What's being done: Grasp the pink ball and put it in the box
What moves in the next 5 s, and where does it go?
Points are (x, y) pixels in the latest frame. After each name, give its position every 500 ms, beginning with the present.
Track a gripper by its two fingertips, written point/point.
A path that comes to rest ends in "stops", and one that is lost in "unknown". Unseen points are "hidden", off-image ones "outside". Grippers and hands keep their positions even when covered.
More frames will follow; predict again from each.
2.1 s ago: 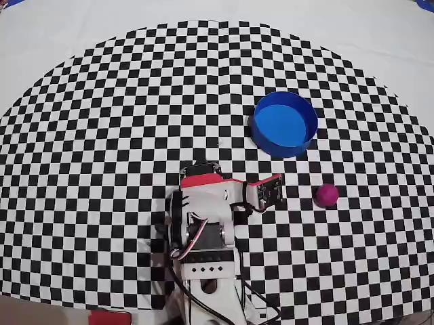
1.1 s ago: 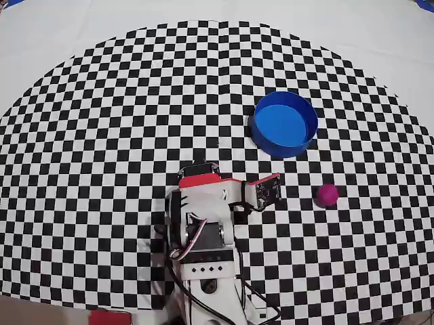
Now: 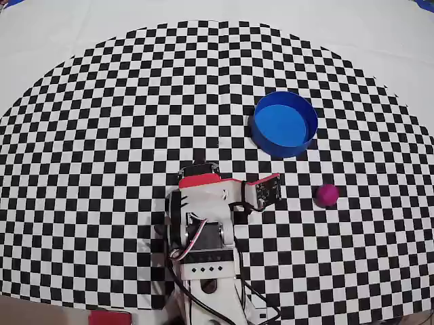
gripper: (205, 148)/(205, 148) (205, 148)/(205, 148) (205, 148)/(205, 148) (205, 148)/(205, 148) (209, 146)/(209, 146) (214, 122)/(213, 118) (217, 102)/(204, 86) (219, 97)/(192, 92) (224, 89)/(196, 89) (233, 89)/(205, 88) (260, 94)/(232, 90)

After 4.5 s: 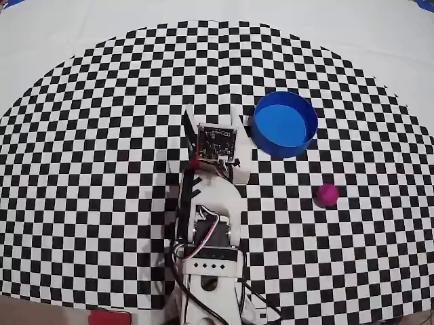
gripper: (233, 89)/(205, 88) (260, 94)/(232, 90) (293, 104)/(266, 95) (321, 117)/(295, 104) (340, 130)/(315, 114) (365, 152)/(343, 133) (374, 163)/(354, 142) (375, 174)/(356, 153) (370, 180)/(352, 159) (366, 184)/(349, 164) (362, 189)/(345, 169)

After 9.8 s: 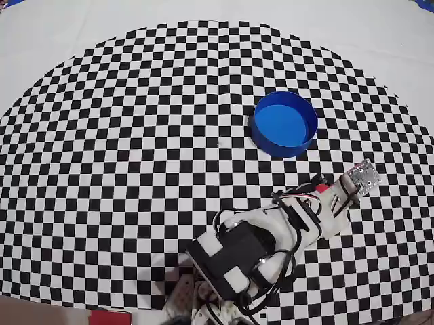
gripper: (364, 190)/(348, 170) (366, 188)/(350, 168) (364, 191)/(348, 171) (363, 192)/(347, 172) (362, 193)/(347, 172) (364, 191)/(349, 171) (363, 192)/(348, 172) (364, 192)/(357, 183) (376, 179)/(369, 170) (383, 175)/(376, 166) (385, 173)/(378, 163)

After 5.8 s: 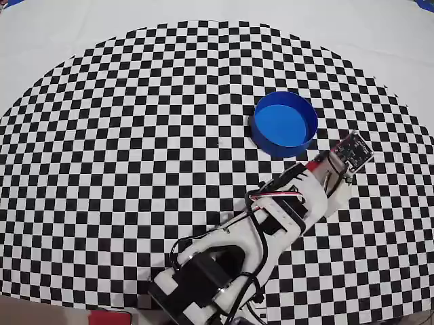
gripper: (367, 151)/(359, 143) (340, 124)/(330, 117) (317, 110)/(306, 104) (307, 106)/(296, 101) (307, 107)/(296, 102) (308, 106)/(297, 101) (311, 99)/(300, 94) (313, 96)/(302, 91) (312, 91)/(302, 86) stops

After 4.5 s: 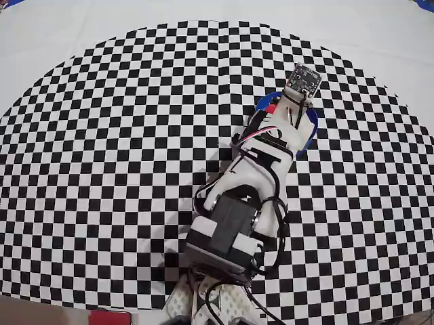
gripper: (311, 90)/(300, 85) (310, 91)/(300, 87) (310, 91)/(300, 87) (310, 92)/(292, 84) (312, 86)/(290, 74) (300, 58)/(297, 55) (245, 94)/(245, 94) (217, 135)/(217, 135) (213, 157)/(213, 157) stops

